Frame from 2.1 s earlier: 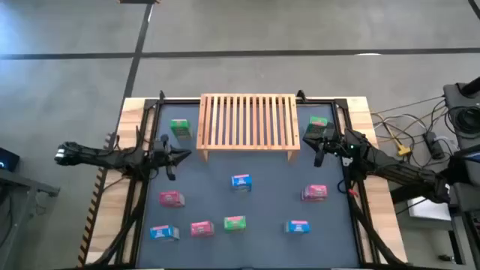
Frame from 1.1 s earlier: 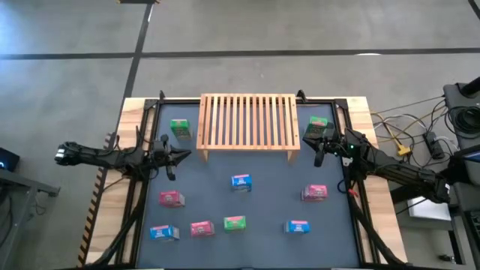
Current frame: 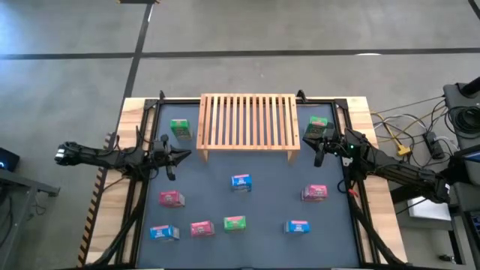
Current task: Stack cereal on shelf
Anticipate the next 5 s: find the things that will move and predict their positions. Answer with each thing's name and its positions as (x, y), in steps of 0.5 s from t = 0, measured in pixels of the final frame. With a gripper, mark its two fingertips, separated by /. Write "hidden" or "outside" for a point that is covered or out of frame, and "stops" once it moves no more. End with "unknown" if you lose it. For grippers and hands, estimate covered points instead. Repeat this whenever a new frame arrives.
robot's right gripper: (301, 141)/(301, 141) (301, 141)/(301, 141) (301, 141)/(301, 141) (302, 139)/(302, 139) (305, 125)/(305, 125) (319, 116)/(319, 116) (324, 113)/(324, 113) (319, 115)/(325, 112) (318, 116)/(326, 112) (319, 116)/(327, 112) (311, 120)/(318, 115)

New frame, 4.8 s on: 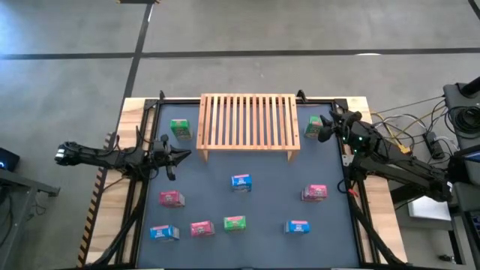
robot's right gripper: (316, 118)/(324, 114) (309, 122)/(316, 116) (312, 124)/(317, 116) (314, 122)/(318, 114) (312, 125)/(315, 117) (311, 124)/(315, 117) (315, 122)/(319, 115) (312, 123)/(315, 116) (311, 123)/(314, 115) (312, 121)/(317, 109) (312, 126)/(317, 112)

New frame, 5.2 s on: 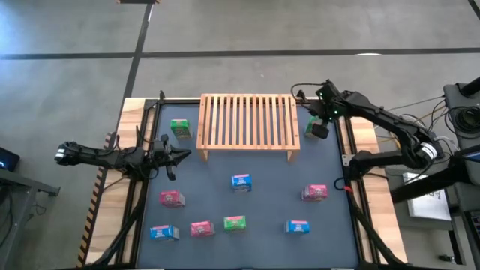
green cereal box: (316, 127) (317, 125) (319, 121) (311, 99) (297, 98) (288, 96) (285, 97) (281, 97) stops
robot's right gripper: (313, 126)/(318, 112) (315, 123)/(318, 115) (320, 118)/(322, 113) (317, 93)/(320, 89) (302, 97)/(303, 92) (293, 94)/(294, 88) (288, 99)/(289, 91) (287, 100)/(288, 89) (301, 90)/(305, 79) (297, 117)/(298, 106) (285, 120)/(287, 111)

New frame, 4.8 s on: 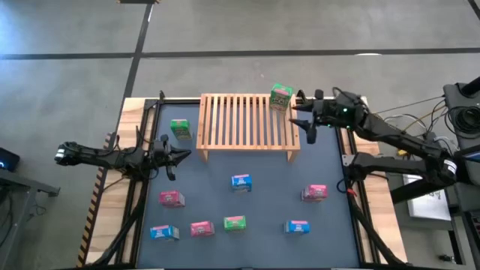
robot's right gripper: (288, 119)/(291, 109) (281, 119)/(285, 109) (282, 116)/(287, 107) (284, 128)/(287, 118) (283, 159)/(283, 147) (284, 167)/(284, 156) (284, 168)/(284, 157) (283, 166)/(283, 154) (280, 164)/(281, 152) (276, 168)/(276, 157) (276, 168)/(276, 157)

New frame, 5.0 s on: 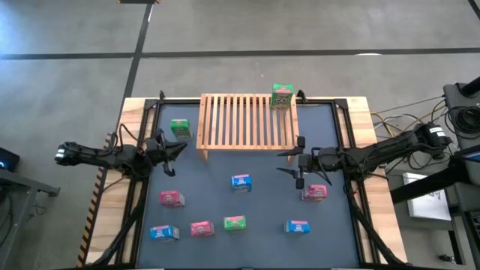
green cereal box: (181, 130) (181, 130) (181, 130) (181, 130) (181, 130) (181, 130) (181, 130) (181, 130) (181, 130) (181, 130) (184, 117)
robot's left gripper: (187, 143)/(187, 143) (184, 140)/(184, 140) (182, 139)/(182, 139) (172, 121)/(175, 125) (166, 115)/(177, 125) (170, 109)/(178, 120) (178, 112)/(185, 125) (180, 115)/(185, 127) (182, 125)/(186, 136) (182, 128)/(183, 133) (177, 109)/(181, 115)

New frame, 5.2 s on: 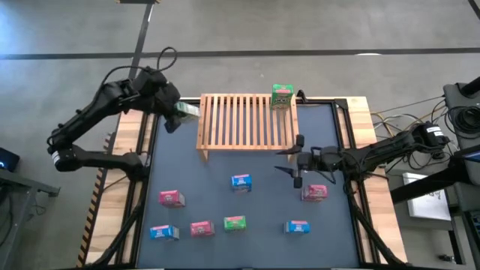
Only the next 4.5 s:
green cereal box: (185, 112) (202, 125) (218, 139) (232, 150) (235, 152) (234, 151) (249, 145) (277, 132) (284, 119) (282, 116)
robot's left gripper: (183, 109)/(186, 115) (210, 131)/(210, 139) (221, 141)/(222, 149) (231, 147)/(231, 154) (233, 148)/(233, 156) (231, 146)/(231, 158) (217, 132)/(217, 149) (211, 130)/(211, 149) (202, 130)/(202, 149) (206, 132)/(206, 150)
robot's right gripper: (273, 166)/(274, 154) (263, 163)/(264, 151) (249, 164)/(250, 148) (236, 158)/(239, 138) (234, 159)/(236, 143) (237, 156)/(238, 147) (250, 153)/(250, 144) (287, 133)/(287, 124) (291, 119)/(292, 111) (283, 122)/(284, 114)

